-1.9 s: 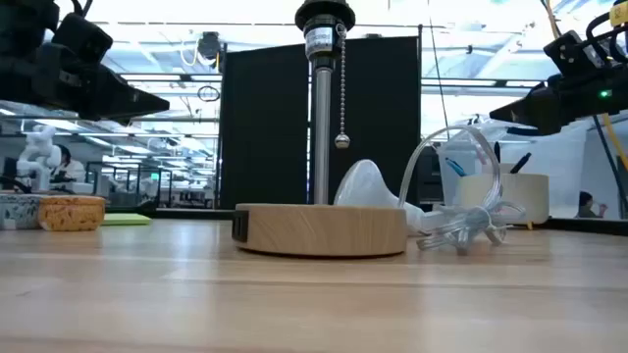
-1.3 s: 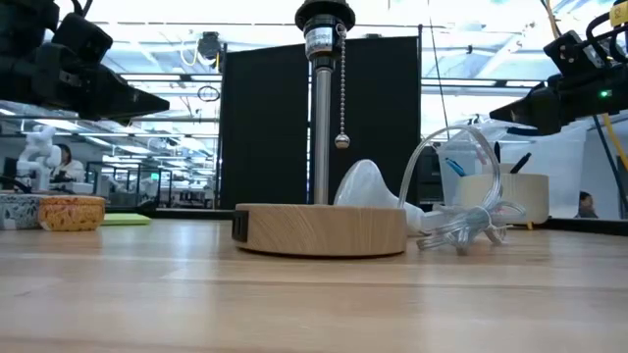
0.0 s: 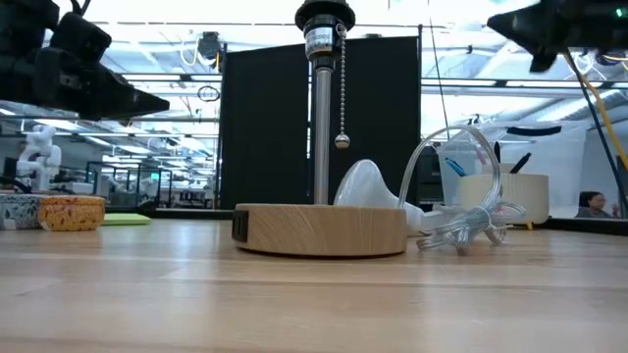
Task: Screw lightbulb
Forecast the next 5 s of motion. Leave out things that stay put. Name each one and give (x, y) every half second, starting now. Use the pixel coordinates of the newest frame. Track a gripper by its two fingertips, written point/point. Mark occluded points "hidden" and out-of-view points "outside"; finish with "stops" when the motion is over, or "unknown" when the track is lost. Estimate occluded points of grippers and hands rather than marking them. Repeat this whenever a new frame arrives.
white light bulb: (374, 198) (374, 198) (374, 198) (374, 198) (373, 198) (371, 197) (369, 197) (363, 195) (343, 180) (341, 101) (363, 6)
robot's left gripper: (170, 98)/(170, 98) (170, 27)/(170, 27) (172, 32)/(172, 32) (178, 60)/(172, 49) (177, 60)/(168, 49) (177, 59)/(168, 48) (176, 59)/(167, 48) (176, 59)/(167, 48) (176, 59)/(167, 48) (177, 60)/(168, 49) (183, 44)/(176, 33)
robot's right gripper: (484, 20)/(484, 20) (401, 61)/(401, 61) (383, 113)/(383, 113) (402, 92)/(400, 95) (404, 135)/(398, 141) (400, 188)/(388, 193) (382, 215)/(374, 217) (377, 216)/(372, 216) (356, 196)/(354, 197) (347, 108)/(348, 112) outside

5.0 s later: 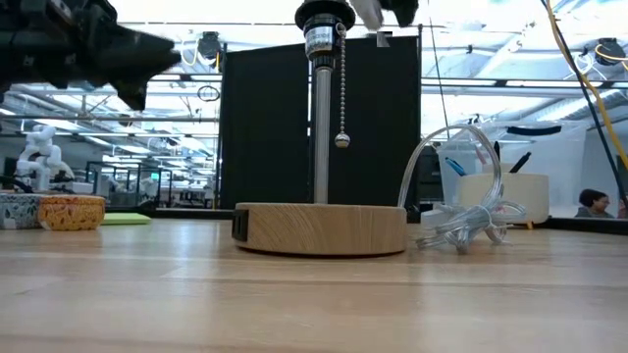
white light bulb: (363, 6) hidden hidden hidden hidden hidden hidden hidden hidden (405, 3) (418, 4)
lamp with wooden base: (322, 152) (322, 152) (322, 152) (322, 152) (322, 152) (344, 155) (362, 158) (366, 159) (370, 160) stops
robot's left gripper: (183, 44)/(176, 33) outside (206, 13)/outside (226, 93)/(212, 84) (272, 174)/(264, 172) (312, 220)/(310, 221) (326, 218)/(326, 218) (325, 217)/(325, 217) (325, 218)/(324, 217) (336, 176)/(336, 174) (341, 108)/(342, 105)

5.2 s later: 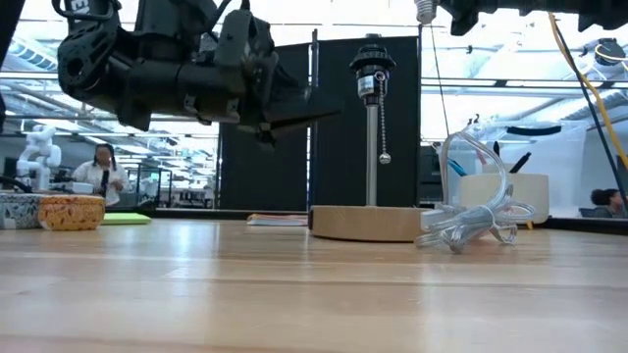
white light bulb: (426, 4) (402, 5) (385, 6) (377, 8) (372, 10) stops
robot's left gripper: (346, 93)/(346, 90) (365, 80)/(366, 76) (366, 81)/(367, 77) (366, 80)/(367, 76) (366, 81)/(367, 77) (366, 80)/(367, 77) (343, 35)/(343, 31) (333, 21)/(339, 4) (347, 2)/outside outside outside
robot's right gripper: outside outside outside/(374, 2) outside/(367, 14) (364, 8)/(362, 23) (363, 12)/(362, 26) (363, 18)/(361, 33) stops

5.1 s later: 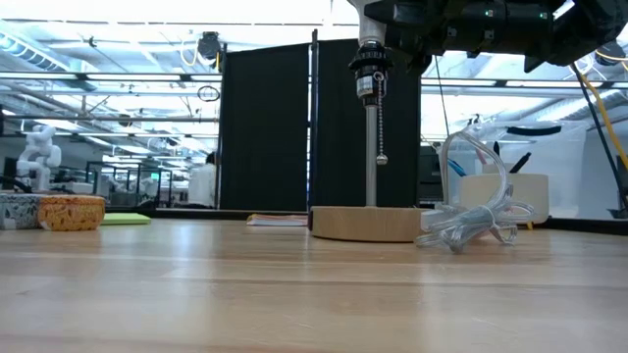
robot's right gripper: (363, 22)/(361, 37) (363, 22)/(361, 37) (363, 23)/(361, 38) (363, 25)/(361, 39) (366, 21)/(362, 39) (368, 9)/(363, 31) outside/(365, 23) (369, 5)/(367, 29) (370, 5)/(372, 29) (372, 3)/(374, 24) (373, 3)/(374, 23)

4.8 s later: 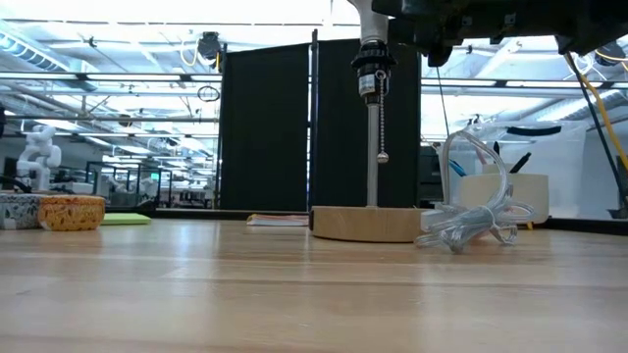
robot's right gripper: (373, 2)/(374, 22) (373, 5)/(375, 25) (373, 6)/(374, 25) (376, 4)/(378, 22) outside/(393, 20) (412, 8)/(411, 20) (413, 19)/(413, 19) outside outside outside outside

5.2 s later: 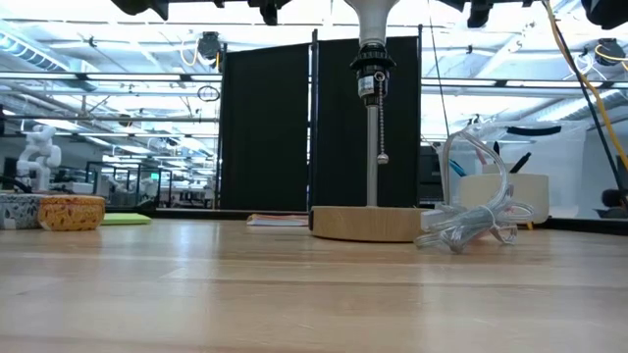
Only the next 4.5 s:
robot's left gripper: outside outside outside outside outside outside outside outside outside (341, 0)/(341, 0)

